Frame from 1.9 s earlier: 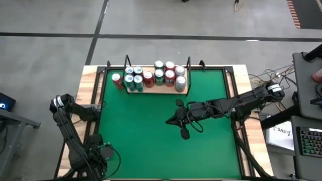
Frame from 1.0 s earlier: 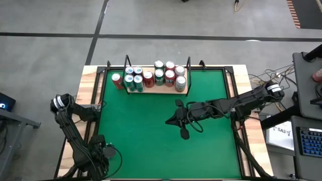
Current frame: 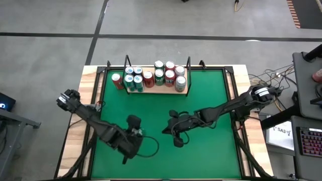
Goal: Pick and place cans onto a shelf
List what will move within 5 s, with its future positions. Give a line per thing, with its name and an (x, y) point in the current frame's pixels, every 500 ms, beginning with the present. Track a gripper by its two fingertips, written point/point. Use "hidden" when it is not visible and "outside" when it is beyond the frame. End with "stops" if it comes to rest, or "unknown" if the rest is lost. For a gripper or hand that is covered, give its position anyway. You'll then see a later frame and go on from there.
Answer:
green soda can: (137, 136) (141, 134) (143, 134) (144, 132) (143, 130) (143, 127) (149, 116) (155, 103) (162, 90) stops
robot's left gripper: (140, 128)/(136, 139) (144, 126)/(138, 135) (145, 128)/(139, 136) (148, 127)/(141, 135) (148, 127)/(141, 135) (145, 118)/(139, 129) (142, 105)/(140, 118) (140, 93)/(143, 106) (145, 91)/(148, 104) (145, 91)/(148, 103) (141, 85)/(146, 97)
robot's right gripper: (162, 133)/(162, 133) (157, 135)/(157, 135) (153, 138)/(152, 131) (148, 139)/(148, 126) (143, 138)/(142, 126) (147, 134)/(147, 123) (154, 121)/(155, 111) (151, 103)/(155, 94) (156, 94)/(163, 88) (154, 94)/(161, 89) (154, 91)/(161, 87)

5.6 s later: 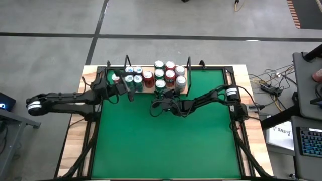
robot's left gripper: (138, 73)/(143, 84) (137, 72)/(142, 83) (137, 72)/(142, 83) (137, 72)/(142, 83) (137, 72)/(142, 83) (137, 72)/(142, 83) (137, 72)/(142, 83) (137, 72)/(142, 83) (137, 72)/(142, 83) (134, 77)/(138, 89) (129, 75)/(133, 88)
robot's right gripper: (155, 90)/(163, 87) (155, 89)/(163, 86) (156, 88)/(164, 85) (154, 89)/(162, 86) (154, 88)/(162, 85) (153, 88)/(163, 85) (153, 88)/(163, 85) (153, 86)/(163, 83) (153, 83)/(163, 79) (149, 87)/(156, 80) (156, 92)/(157, 91)

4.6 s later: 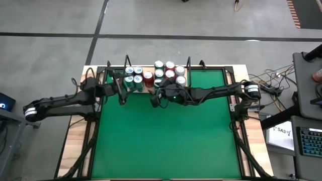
robot's left gripper: (132, 76)/(136, 89) (129, 75)/(133, 88) (129, 75)/(133, 87) (129, 75)/(133, 87) (129, 75)/(133, 87) (129, 75)/(133, 88) (134, 70)/(137, 81) (117, 62)/(125, 70) (109, 72)/(116, 78) stops
robot's right gripper: (148, 89)/(155, 83) (157, 91)/(157, 91) (157, 89)/(157, 89) (158, 87)/(159, 87) (159, 86)/(159, 86) (161, 85)/(161, 85) (173, 83)/(173, 83) (174, 86)/(174, 86) stops

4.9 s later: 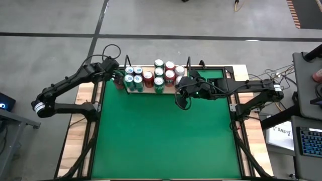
red soda can: (118, 81) (118, 81) (118, 81) (118, 81) (118, 81) (118, 81) (118, 81) (118, 82) (118, 82) (117, 79) (115, 70)
robot's left gripper: (108, 72)/(117, 75) (113, 72)/(117, 81) (115, 72)/(117, 81) (110, 69)/(112, 78) (113, 73)/(114, 82) (116, 74)/(117, 82) (116, 73)/(117, 82) (115, 75)/(117, 84) (116, 75)/(118, 84) (114, 74)/(116, 82) (109, 61)/(113, 69)

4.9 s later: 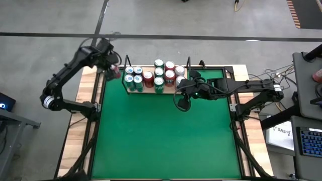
red soda can: (114, 71) (119, 64) (136, 91) (153, 110) (158, 113) (159, 111) (158, 108) (159, 104) (164, 102) (169, 101) (174, 101)
robot's left gripper: (110, 65)/(113, 73) (112, 56)/(116, 66) (133, 84)/(131, 96) (149, 101)/(145, 112) (156, 105)/(152, 116) (158, 105)/(155, 116) (157, 103)/(153, 115) (148, 88)/(146, 101) (146, 92)/(146, 103) (145, 97)/(146, 107) (146, 100)/(147, 109)
robot's right gripper: (177, 88)/(177, 88) (176, 87)/(176, 87) (171, 98)/(171, 98) (167, 111)/(168, 104) (162, 119)/(162, 106) (158, 120)/(157, 108) (158, 116)/(159, 106) (159, 110)/(161, 100) (162, 107)/(164, 98) (165, 104)/(169, 97) (170, 104)/(173, 97)

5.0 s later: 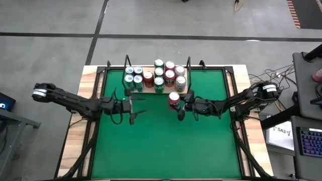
red soda can: (174, 101) (174, 100) (172, 98) (169, 96) (170, 93) (170, 91) (170, 92) (170, 89) stops
robot's left gripper: (146, 100)/(147, 109) (150, 102)/(151, 111) (153, 104)/(154, 113) (152, 102)/(153, 111) (152, 102)/(154, 110) (153, 103)/(155, 112) stops
robot's right gripper: (170, 104)/(173, 97) (170, 103)/(174, 96) (167, 103)/(172, 97) (164, 98)/(170, 92) (165, 94)/(171, 88) (165, 92)/(172, 86) (165, 92)/(172, 87) (165, 89)/(171, 84) (165, 90)/(172, 85) (166, 88)/(173, 84) (166, 87)/(174, 83)

